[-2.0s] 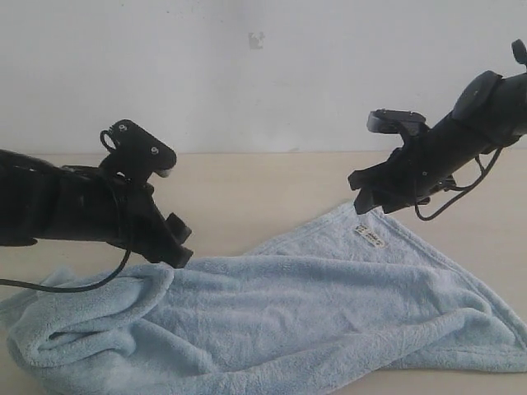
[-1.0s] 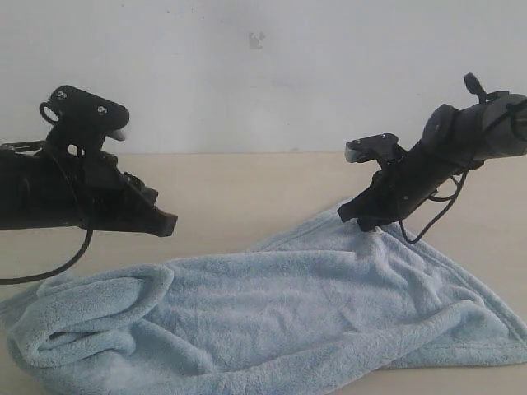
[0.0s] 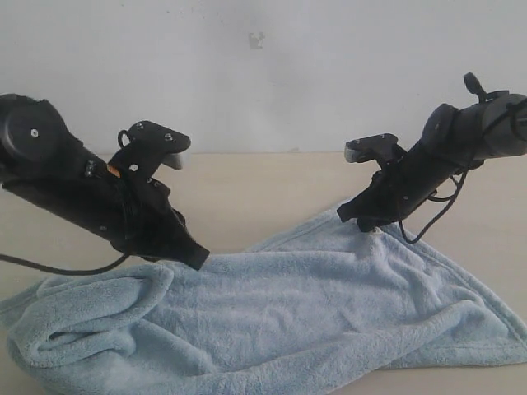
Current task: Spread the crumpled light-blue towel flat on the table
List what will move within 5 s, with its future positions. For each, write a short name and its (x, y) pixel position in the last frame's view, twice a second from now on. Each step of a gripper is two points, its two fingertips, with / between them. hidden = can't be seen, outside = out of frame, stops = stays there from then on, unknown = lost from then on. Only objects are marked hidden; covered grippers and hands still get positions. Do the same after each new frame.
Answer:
light-blue towel: (273, 312) (273, 312) (273, 312) (270, 313) (267, 314) (265, 314) (265, 314) (265, 314) (263, 305) (260, 269) (264, 267)
robot's left gripper: (188, 250)/(190, 251) (155, 245)/(189, 271) (143, 274)/(149, 279) (51, 151)/(54, 154) (82, 164)/(85, 166) (139, 189)/(172, 205) (148, 238)/(180, 255) (164, 250)/(180, 258) (154, 221)/(157, 223) outside/(1, 107) outside
robot's right gripper: (360, 230)/(360, 230) (360, 231)/(360, 231) (359, 231)/(360, 231) (388, 173)/(389, 173) (438, 204)/(439, 203) (440, 261)/(460, 255) (448, 219)/(490, 216) (442, 247)/(473, 249) (459, 231)/(460, 231) (513, 124)/(514, 124) outside

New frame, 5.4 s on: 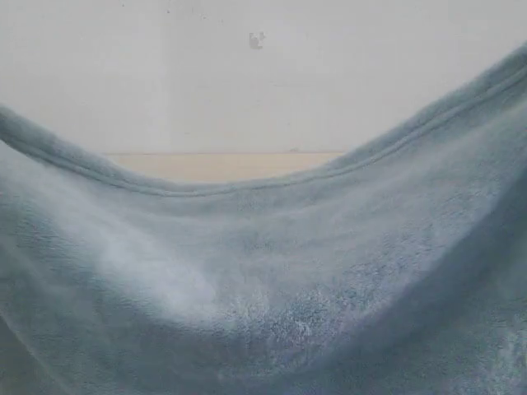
light-blue towel: (268, 265) (268, 272) (268, 279) (268, 284) (268, 286) (268, 286) (268, 286) (268, 286) (268, 286) (268, 286) (277, 290)
robot's left gripper: outside (27, 164)/(31, 166) (74, 158)/(77, 159) (65, 154)/(103, 163) (27, 112)/(86, 113) (50, 245)/(53, 246) (94, 249)/(98, 249) (98, 249)/(101, 250) (101, 240)/(104, 240) (105, 226)/(108, 226) (102, 229)/(105, 230)
robot's right gripper: outside (507, 178)/(508, 178) (472, 159)/(473, 159) (448, 165)/(477, 162) (468, 156)/(501, 152) outside outside (503, 318)/(503, 318) outside outside outside

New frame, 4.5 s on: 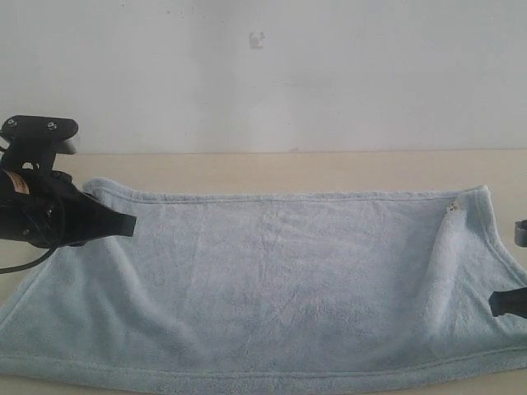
light-blue towel: (268, 286) (277, 290) (283, 293) (283, 293) (282, 294) (282, 295) (282, 295) (279, 289) stops
robot's left gripper: (105, 226)/(108, 226) (102, 229)/(105, 230) (63, 291)/(66, 292) (33, 344)/(36, 345) (12, 370)/(15, 372) (41, 242)/(44, 243) (63, 233)/(66, 233) (64, 224)/(67, 224) (44, 168)/(47, 168) outside outside
robot's right gripper: outside outside outside (520, 255)/(520, 255) (516, 253)/(516, 253) outside (505, 217)/(505, 217) (496, 209)/(496, 209) (501, 147)/(502, 147) outside outside

